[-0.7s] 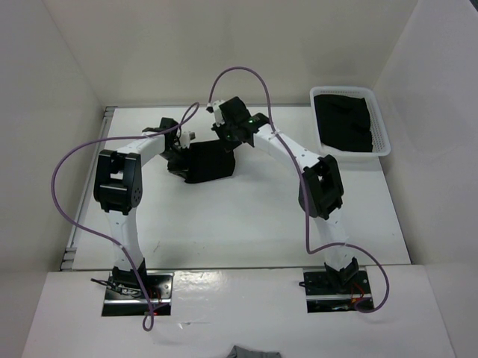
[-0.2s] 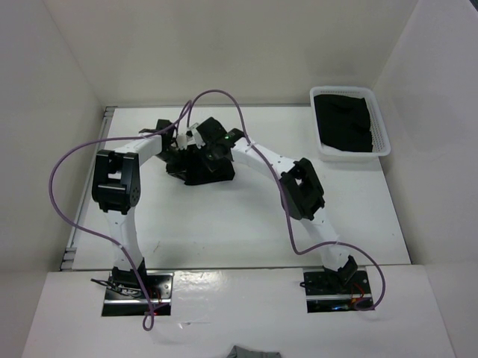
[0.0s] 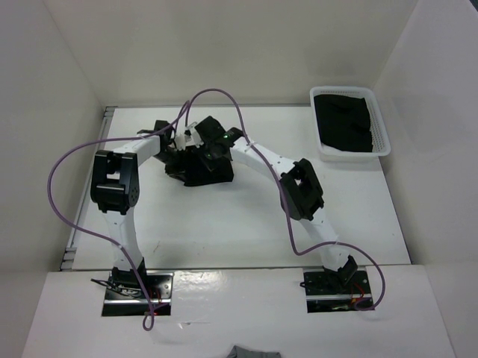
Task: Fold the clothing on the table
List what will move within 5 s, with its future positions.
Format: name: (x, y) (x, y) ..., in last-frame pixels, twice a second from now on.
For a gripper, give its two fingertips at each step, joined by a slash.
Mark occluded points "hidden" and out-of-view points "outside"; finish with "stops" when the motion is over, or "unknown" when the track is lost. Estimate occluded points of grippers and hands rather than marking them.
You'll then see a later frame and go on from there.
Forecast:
black folded garment: (206, 165) (203, 165) (198, 167) (191, 169) (187, 169) (187, 169) (187, 169) (187, 169) (187, 169) (187, 169) (184, 168)
robot's left gripper: (188, 182)/(191, 182) (189, 183)/(191, 183) (179, 180)/(197, 177) (157, 175)/(176, 172) (142, 178)/(163, 173) (151, 181)/(170, 177) (175, 164)/(195, 165) (175, 165)/(195, 165) (172, 157)/(192, 157) (178, 156)/(194, 156) (188, 154)/(189, 154)
robot's right gripper: (208, 168)/(208, 168) (201, 160)/(201, 160) (195, 169)/(195, 169) (183, 168)/(183, 168) (169, 188)/(180, 174) (184, 165)/(198, 151) (205, 150)/(221, 137) (212, 141)/(230, 129) (215, 147)/(233, 134) (226, 152)/(244, 138) (231, 151)/(249, 138)

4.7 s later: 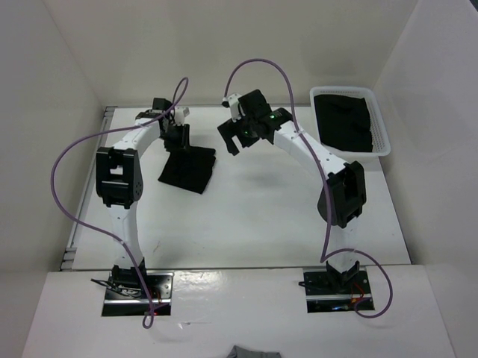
black folded garment: (187, 169) (182, 166) (176, 164) (171, 162) (170, 162) (170, 162) (178, 160) (204, 169) (211, 172) (214, 174) (214, 175)
robot's left gripper: (184, 154)/(191, 154) (187, 153)/(187, 153) (175, 146)/(175, 146) (154, 154)/(165, 154) (154, 152)/(171, 153) (158, 161)/(174, 163) (165, 160)/(179, 162) (198, 173)/(208, 175) (202, 170)/(219, 174) (147, 152)/(172, 156) (115, 167)/(142, 165)
robot's right gripper: (229, 150)/(248, 137) (230, 150)/(249, 137) (230, 153)/(249, 140) (229, 159)/(246, 146) (228, 160)/(245, 147) (229, 160)/(246, 147) (229, 160)/(245, 147) (230, 158)/(247, 143) (244, 151)/(262, 137) (294, 148)/(318, 141) (333, 158)/(363, 157)

